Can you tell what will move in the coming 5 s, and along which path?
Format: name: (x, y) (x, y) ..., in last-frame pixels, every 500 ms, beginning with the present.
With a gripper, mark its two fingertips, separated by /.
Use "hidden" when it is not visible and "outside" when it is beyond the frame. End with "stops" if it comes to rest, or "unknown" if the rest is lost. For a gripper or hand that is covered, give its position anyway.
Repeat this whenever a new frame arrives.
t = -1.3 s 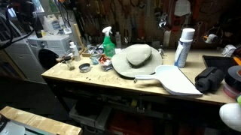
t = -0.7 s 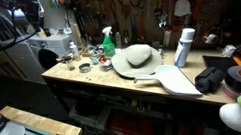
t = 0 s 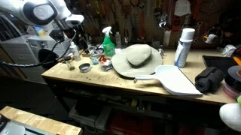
gripper: (88, 52)/(82, 49) (90, 59)/(85, 55) (96, 58)/(93, 53) (101, 57)/(99, 53) (103, 56)/(101, 54) (103, 56)/(102, 55) (105, 56)/(101, 53) (101, 61)/(99, 58) (99, 60)/(98, 55) (100, 59)/(99, 53) (103, 59)/(102, 54)

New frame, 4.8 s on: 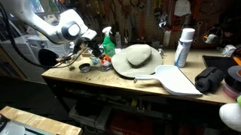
orange and white crumpled packet: (106, 61) (106, 60) (107, 59) (101, 54) (83, 51) (72, 60) (72, 62) (77, 60) (80, 62) (83, 64) (84, 65)
gripper: (102, 58)/(101, 54) (105, 58)/(104, 55) (107, 56)/(107, 56) (100, 52)/(100, 51) (81, 47)/(81, 46) (69, 56)/(69, 55) (71, 57)/(70, 56) (75, 56)/(75, 55) (78, 57)/(78, 56) (81, 58)/(80, 57) (82, 61)/(80, 57)

